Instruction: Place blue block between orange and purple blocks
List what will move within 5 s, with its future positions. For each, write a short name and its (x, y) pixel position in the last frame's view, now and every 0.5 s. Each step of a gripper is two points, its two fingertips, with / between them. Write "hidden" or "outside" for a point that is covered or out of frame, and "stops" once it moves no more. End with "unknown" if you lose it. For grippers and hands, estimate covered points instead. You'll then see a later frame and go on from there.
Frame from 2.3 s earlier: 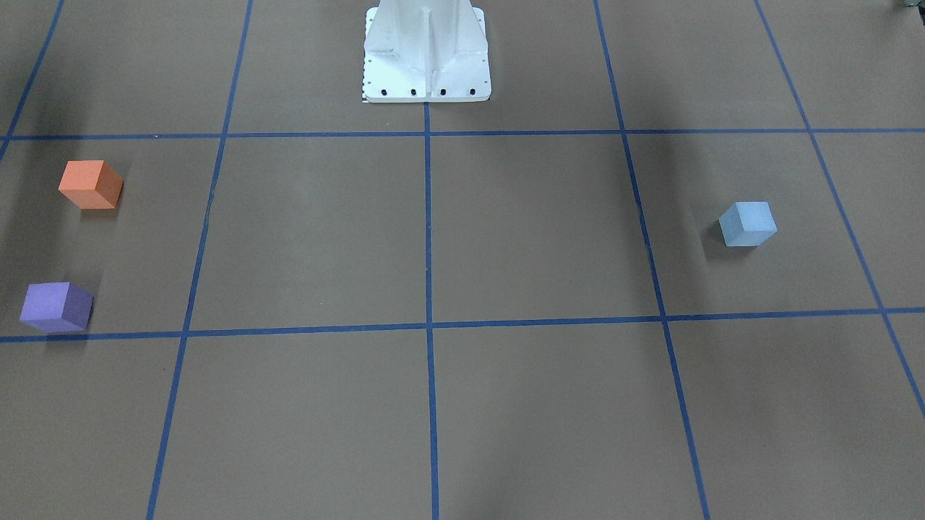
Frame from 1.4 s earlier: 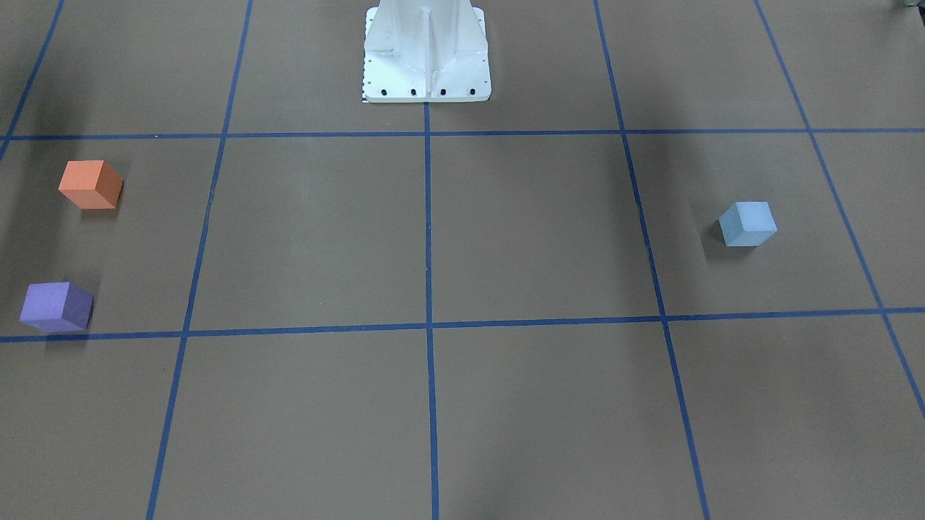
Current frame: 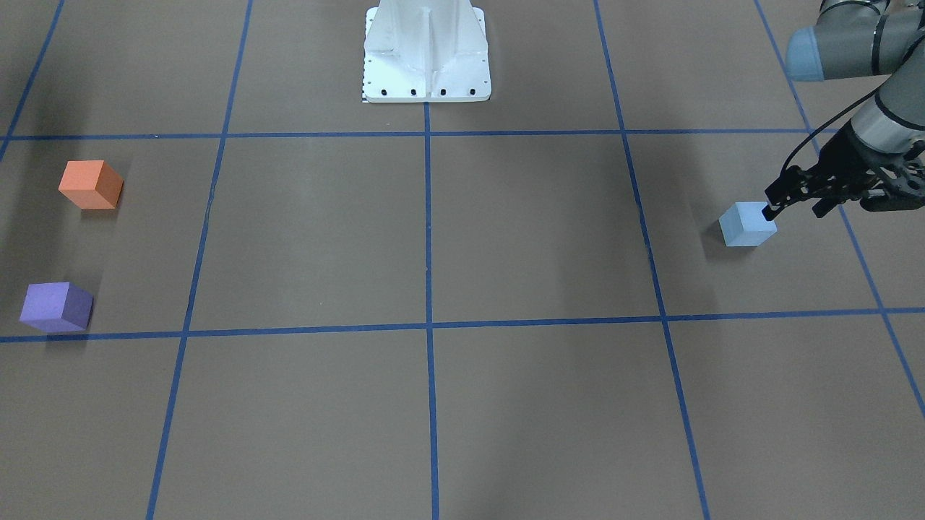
light blue block: (747, 224) (747, 224) (747, 224) (746, 223) (740, 221) (733, 218) (648, 212) (538, 215) (450, 229) (436, 245) (431, 250)
robot's left gripper: (814, 216)/(766, 218) (788, 216)/(740, 219) (779, 218)/(732, 221) (770, 219)/(723, 222) (757, 221)/(724, 223) (746, 214)/(715, 215) (679, 209)/(645, 210) (540, 201)/(504, 201) (456, 225)/(422, 225) (444, 243)/(412, 243) (448, 244)/(411, 244)

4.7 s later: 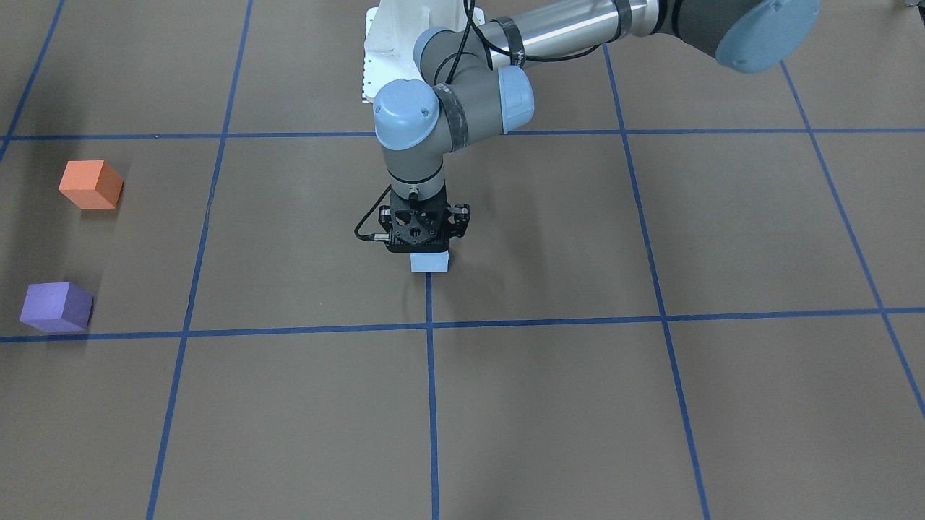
light blue block: (431, 250) (431, 250) (431, 250) (431, 250) (431, 250) (431, 250) (430, 250) (426, 249) (423, 249) (384, 245) (213, 231)
robot's left gripper: (445, 245)/(414, 244) (451, 242)/(403, 241) (454, 230)/(398, 228) (560, 255)/(500, 250) (731, 260)/(667, 251) (856, 237)/(789, 236) (889, 245)/(823, 247) (901, 250)/(836, 253) (906, 250)/(840, 254) (909, 250)/(844, 255) outside/(890, 244)
robot's right gripper: outside outside outside (159, 208)/(94, 219) (339, 209)/(276, 214) (426, 230)/(368, 234) (454, 245)/(401, 248) (452, 244)/(402, 246) (446, 249)/(404, 251) (420, 239)/(385, 240) (268, 208)/(227, 211)

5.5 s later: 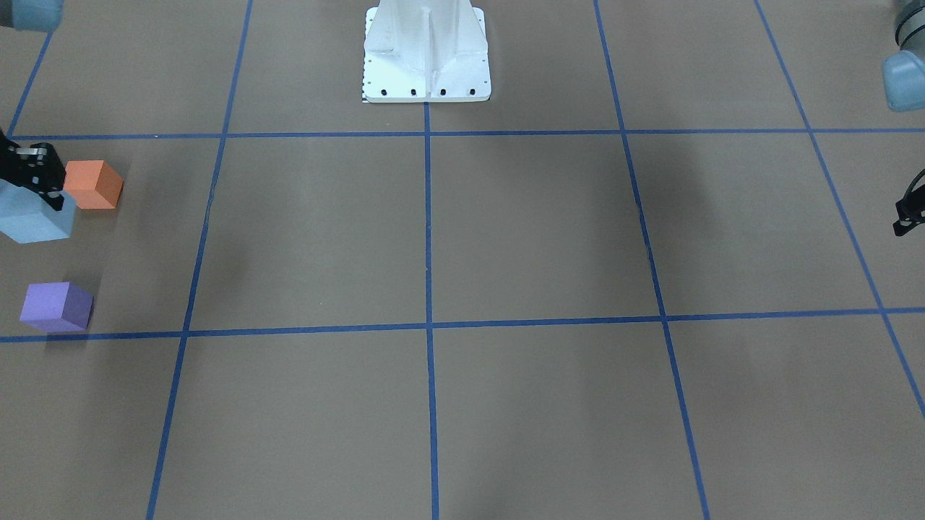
light blue block: (33, 215) (30, 221) (34, 228) (57, 239) (68, 242) stops
robot's left gripper: outside/(898, 233) outside/(897, 233) outside/(896, 236) outside/(896, 235) outside/(896, 235) outside/(896, 235) outside/(896, 235) outside/(897, 235) outside/(910, 230) outside outside
robot's right gripper: (60, 207)/(14, 210) (27, 220)/outside (57, 219)/(19, 220) (84, 232)/(47, 233) (86, 241)/(49, 242) (90, 238)/(54, 239) (98, 235)/(41, 236) (74, 219)/(12, 222) outside outside outside

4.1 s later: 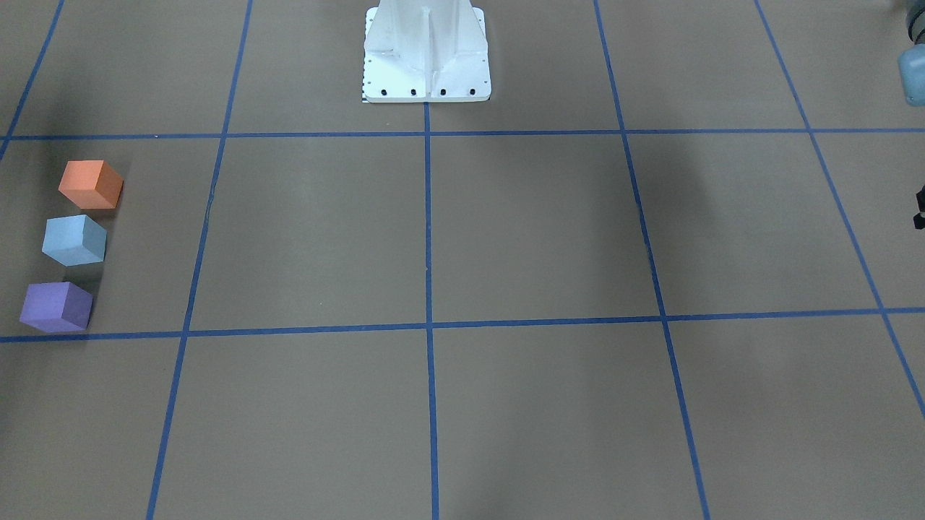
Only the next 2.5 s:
robot's left gripper: outside/(917, 227) outside outside stops

